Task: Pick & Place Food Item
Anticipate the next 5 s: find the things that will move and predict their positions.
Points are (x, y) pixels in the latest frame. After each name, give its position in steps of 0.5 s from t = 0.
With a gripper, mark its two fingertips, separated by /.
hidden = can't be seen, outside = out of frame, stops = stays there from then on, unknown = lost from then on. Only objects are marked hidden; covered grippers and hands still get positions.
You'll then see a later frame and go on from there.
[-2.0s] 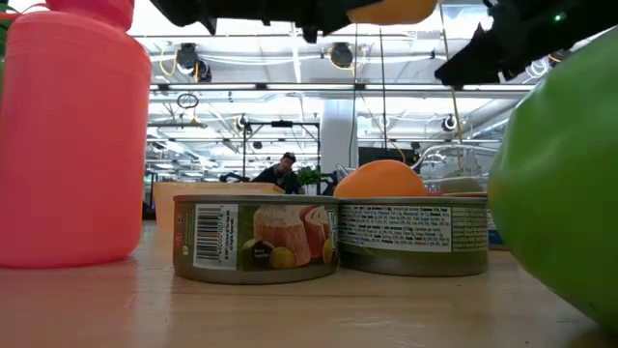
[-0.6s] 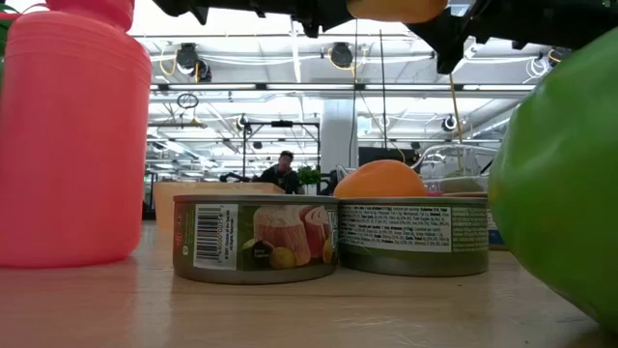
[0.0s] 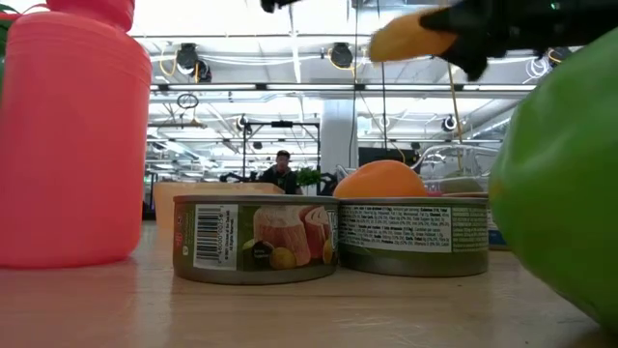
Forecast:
bread roll: (416, 36) (440, 87) (463, 139) (482, 180) hidden hidden hidden hidden hidden hidden hidden
orange fruit: (380, 201) (380, 201) (380, 201) (380, 201) (380, 201) (380, 201) (375, 201) (370, 201) (364, 201) (352, 202) (343, 203)
robot's left gripper: outside (323, 33)/(333, 8) (326, 44)/(337, 21) (326, 45)/(337, 20) (325, 48)/(335, 21) (325, 47)/(335, 20) (324, 49)/(337, 18) (325, 48)/(336, 19) (325, 48)/(336, 19) (325, 48)/(336, 19) (319, 59)/(329, 35)
robot's right gripper: (416, 22)/(414, 41) (473, 110)/(489, 108) (484, 152)/(500, 150) (475, 153)/(497, 151) (437, 103)/(444, 121) (416, 66)/(405, 96) (400, 115)/(371, 131) (389, 179)/(362, 183) (378, 182)/(357, 184) (347, 161)/(340, 160) (356, 155)/(349, 161)

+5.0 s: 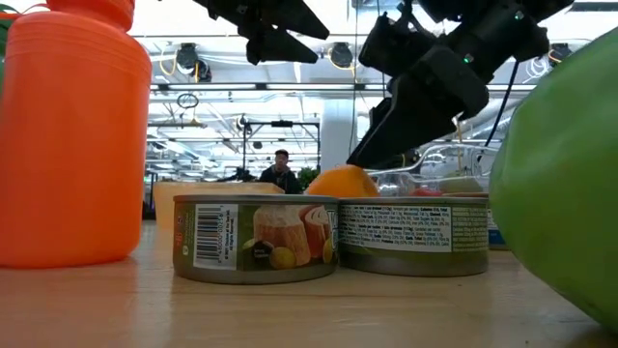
green tuna can with barcode: (256, 239) (256, 239) (256, 239) (270, 237) (287, 231) (282, 196) (298, 192) (286, 193) (283, 195) stops
green can with nutrition label: (412, 237) (412, 237) (412, 237) (424, 237) stops
orange plastic bottle: (71, 126) (71, 126) (37, 120) (62, 125) (67, 126) stops
robot's left gripper: (319, 59)/(329, 35) (279, 93)/(276, 59) (249, 207)/(238, 194) (258, 226)/(253, 222) (262, 221)/(271, 224) (232, 238)/(254, 236) (231, 242)/(255, 235) (235, 240)/(258, 233) (222, 241)/(243, 239) (217, 226)/(236, 223) (243, 141)/(260, 126)
robot's right gripper: (356, 155)/(349, 161) (372, 151)/(359, 159) (368, 135)/(357, 147) (367, 132)/(356, 146) (367, 131)/(356, 145) (367, 131)/(356, 145) (369, 126)/(354, 139) (332, 163)/(312, 135) (318, 156)/(299, 133) (321, 153)/(297, 133) (305, 131)/(287, 126)

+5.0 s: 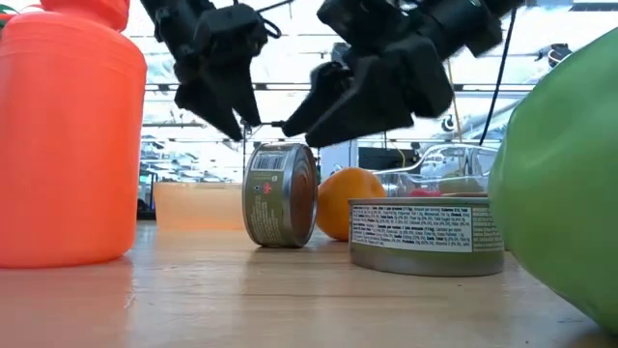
green tuna can with barcode: (280, 195) (280, 195) (280, 195) (280, 195) (277, 196) (299, 197) stops
robot's left gripper: (243, 141)/(260, 126) (241, 117)/(254, 94) (262, 141)/(287, 105) (267, 172)/(305, 139) (263, 228)/(298, 217) (282, 217)/(291, 215) (277, 221)/(304, 210) (291, 205)/(332, 189) (290, 204)/(331, 191) (291, 204)/(331, 192) (298, 205)/(321, 199)
robot's right gripper: (305, 131)/(287, 126) (308, 109)/(279, 116) (352, 74)/(328, 73) (360, 40)/(341, 42) (364, 33)/(342, 37) (363, 31)/(343, 39) (368, 38)/(347, 44) stops

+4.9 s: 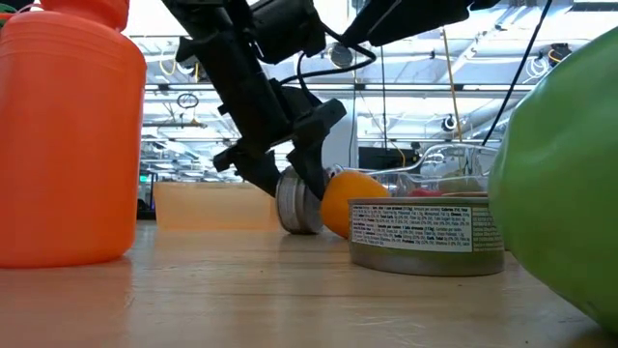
green tuna can with barcode: (303, 199) (304, 182) (278, 112) (302, 74) (324, 63) (341, 75) (373, 116) (390, 165) (397, 192) (401, 198) (402, 198)
robot's left gripper: (294, 204)/(325, 197) (300, 183)/(311, 181) (280, 112)/(273, 126) (306, 76)/(301, 90) (332, 61)/(329, 71) (326, 39)/(338, 45) (294, 8)/outside (284, 42)/(283, 12) (282, 47)/(281, 20) stops
robot's right gripper: (367, 37)/(345, 42) (362, 32)/(345, 43) (351, 26)/(347, 48) (340, 69)/(339, 75) (343, 70)/(337, 66) (342, 66)/(338, 64) (380, 112)/(379, 103) (397, 167)/(394, 159) (396, 194)/(386, 174) (384, 168)/(383, 151) (384, 70)/(379, 82)

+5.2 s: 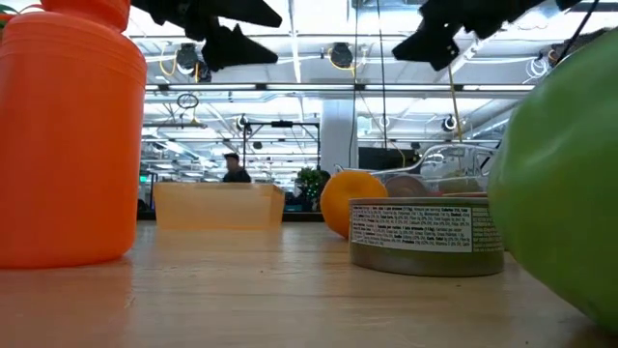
blue can with gold lid: (488, 221) (488, 221) (488, 221) (488, 221) hidden hidden hidden (517, 221) (517, 221) (515, 210) (470, 202)
robot's left gripper: (281, 60)/(284, 22) (319, 127)/(323, 77) (337, 111)/(342, 64) (338, 117)/(345, 77) (332, 125)/(335, 91) (331, 126)/(333, 93) (331, 125)/(337, 87) (348, 94)/(350, 34) (355, 120)/(361, 71) (353, 126)/(360, 80) (351, 129)/(357, 85)
robot's right gripper: (411, 17)/(391, 53) outside/(402, 40) (517, 52)/(497, 102) (515, 171)/(537, 185) (542, 197)/(573, 203) outside (518, 152)/(539, 182) (540, 157)/(563, 183) (566, 179)/(595, 192) (588, 206)/outside outside

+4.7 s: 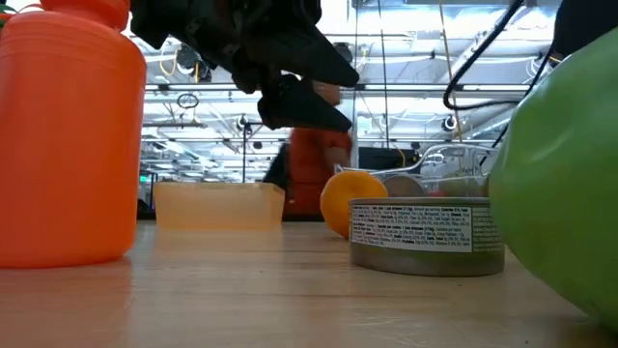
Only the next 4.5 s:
orange fruit: (354, 204) (341, 204) (328, 203) stops
green tuna can with barcode: (402, 198) hidden hidden hidden hidden (408, 198) (418, 197) stops
blue can with gold lid: (515, 203) (439, 202) (402, 201) (402, 201) (413, 201) (463, 207) hidden hidden hidden hidden
clear plastic container: (435, 189) (435, 189) (435, 189) (435, 189) (435, 189) (443, 189) (451, 189) stops
robot's left gripper: (353, 127)/(359, 81) (351, 129)/(357, 85) (352, 131)/(358, 92) (351, 135)/(359, 98) (349, 137)/(358, 99) (347, 140)/(355, 103) (344, 144)/(352, 108) (343, 145)/(351, 109) stops
robot's right gripper: outside (579, 201)/(603, 209) (475, 148)/(470, 169) (411, 69)/(396, 97) (407, 147)/(397, 151) (425, 200)/(410, 194) (467, 165)/(447, 167) (526, 98)/(497, 122) outside/(597, 146) outside/(592, 158)

